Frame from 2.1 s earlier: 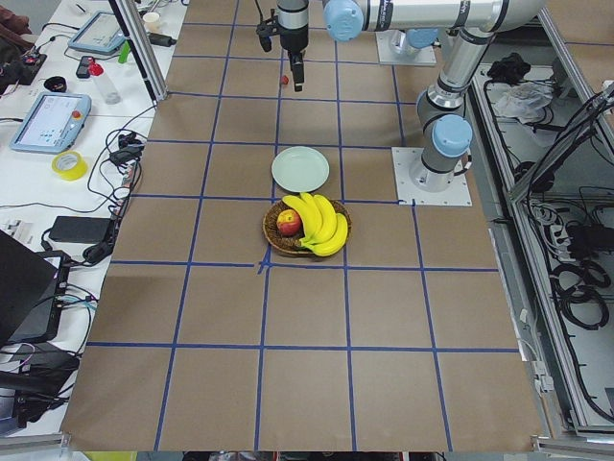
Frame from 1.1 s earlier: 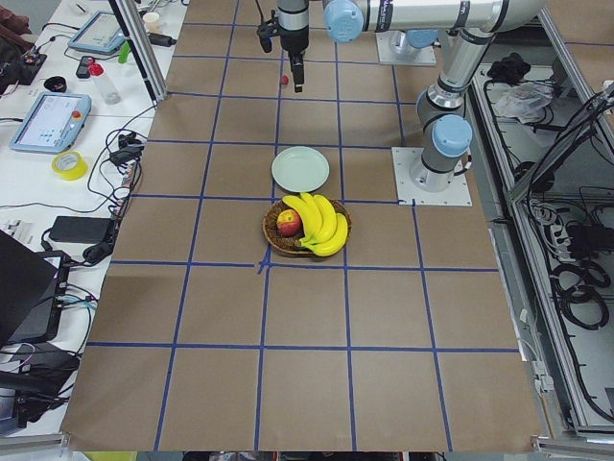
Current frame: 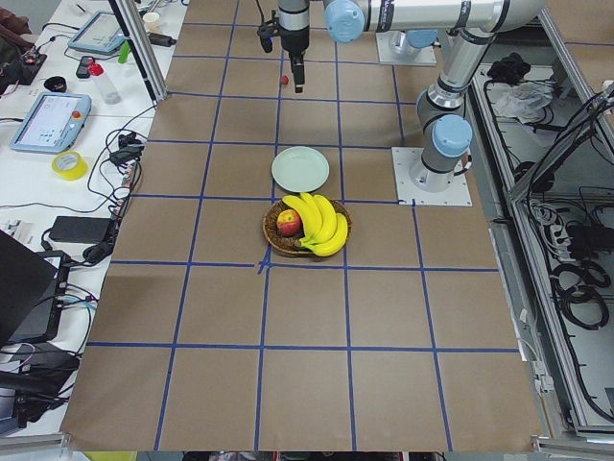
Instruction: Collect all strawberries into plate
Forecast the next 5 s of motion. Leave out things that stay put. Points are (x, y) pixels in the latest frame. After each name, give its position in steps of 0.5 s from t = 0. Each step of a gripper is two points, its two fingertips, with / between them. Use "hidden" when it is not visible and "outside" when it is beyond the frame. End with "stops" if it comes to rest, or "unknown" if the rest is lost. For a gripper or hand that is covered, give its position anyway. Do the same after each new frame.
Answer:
red strawberry: (284, 81) (284, 81) (284, 81) (284, 81) hidden hidden hidden (302, 109) (304, 112) stops
robot's right gripper: outside outside (262, 15)/(266, 3) (270, 59)/(274, 46) (283, 84)/(286, 72) (285, 89)/(287, 81) (284, 87)/(285, 83) (297, 107)/(299, 103) (305, 120)/(307, 115) (293, 103)/(297, 90) (287, 62)/(290, 48)

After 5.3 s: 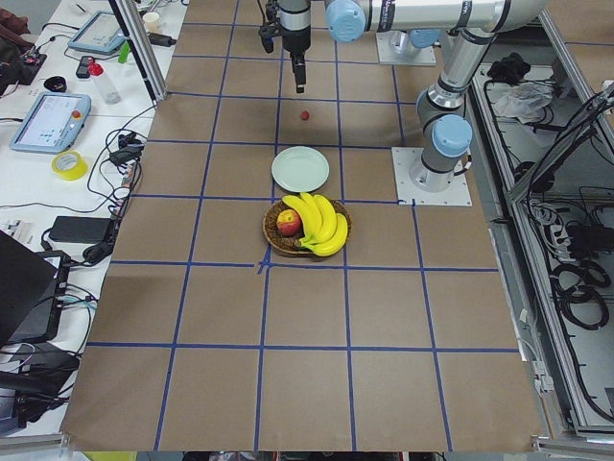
robot's right gripper: (292, 53)/(293, 39) (302, 55)/(303, 42) (304, 56)/(305, 47) (300, 59)/(302, 51) (299, 59)/(300, 52) (299, 58)/(300, 54) (295, 58)/(296, 54) (285, 81)/(287, 77) (283, 108)/(285, 104) (285, 110)/(290, 104) (281, 87)/(287, 75)

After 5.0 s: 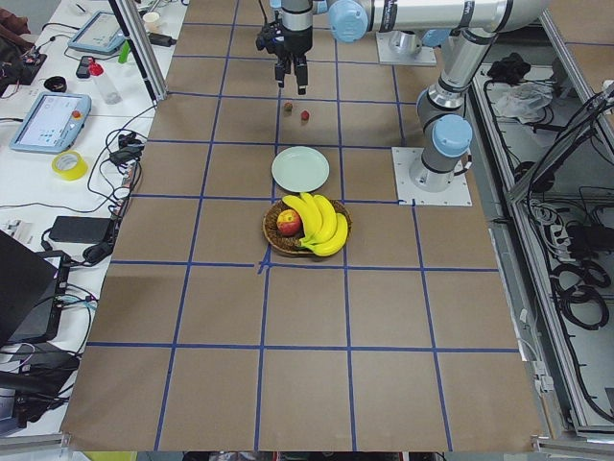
robot's right gripper: (281, 88)/(287, 76) (280, 48)/(285, 34) (292, 42)/(294, 31) (302, 47)/(303, 39) (300, 44)/(301, 40) (289, 46)/(290, 42) (288, 74)/(290, 70) (297, 101)/(299, 97) (305, 111)/(306, 107) (295, 91)/(299, 81) (285, 46)/(289, 35)

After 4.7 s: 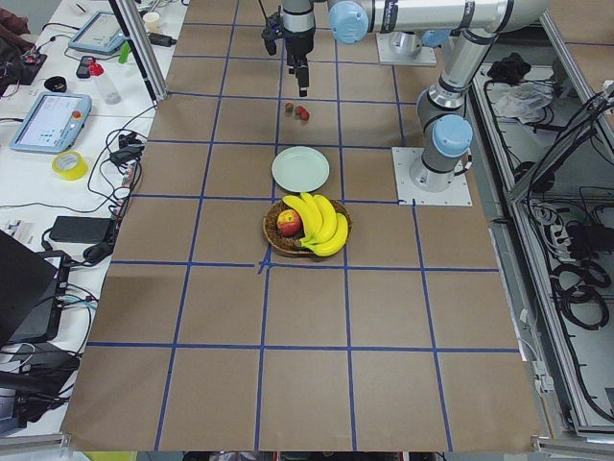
robot's left gripper: (303, 98)/(299, 81) (303, 106)/(299, 89) (303, 108)/(298, 91) (298, 106)/(297, 89) (298, 107)/(298, 90) (286, 109)/(291, 92) (287, 112)/(293, 95) (292, 116)/(298, 99) (296, 117)/(301, 104) stops
robot's right gripper: (291, 73)/(295, 61) (282, 29)/(286, 17) outside outside outside outside stops

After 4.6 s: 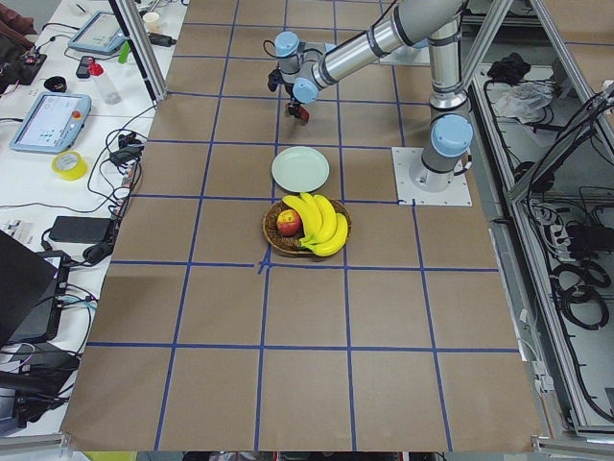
red strawberry: (299, 110) (289, 102) (278, 93) (276, 105) (283, 137) (289, 161) (295, 166) (301, 171) (306, 174) stops
robot's left gripper: (297, 119)/(301, 106) (297, 115)/(299, 109) (282, 98)/(284, 92) (260, 110)/(261, 103) (271, 153)/(271, 146) (295, 170)/(294, 163) (300, 176)/(300, 170) (302, 179)/(302, 173) (301, 182)/(300, 171) (289, 174)/(286, 157) (274, 142)/(275, 126)

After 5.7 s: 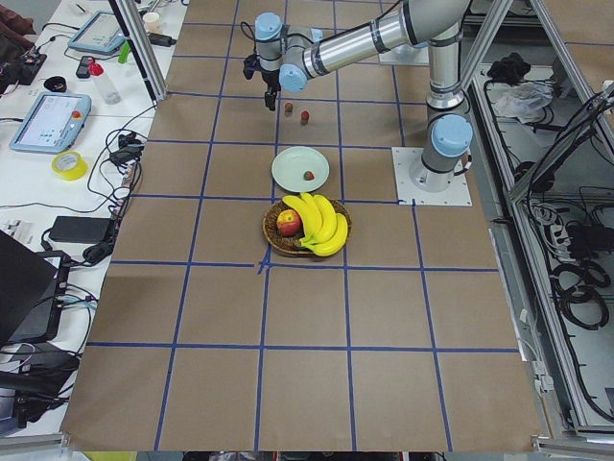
red strawberry with green top: (289, 107) (290, 107) (292, 107) (293, 108) (292, 107) (292, 107) (292, 107) (291, 108) (286, 101) (270, 112) (259, 120)
robot's left gripper: (273, 111)/(278, 93) (274, 110)/(281, 93) (280, 111)/(286, 97) (285, 107)/(285, 106) (283, 104)/(283, 103) (282, 111)/(286, 97) (287, 117)/(291, 100) (289, 115)/(292, 104) (285, 109)/(287, 102) (266, 112)/(268, 106) (260, 140)/(262, 133)

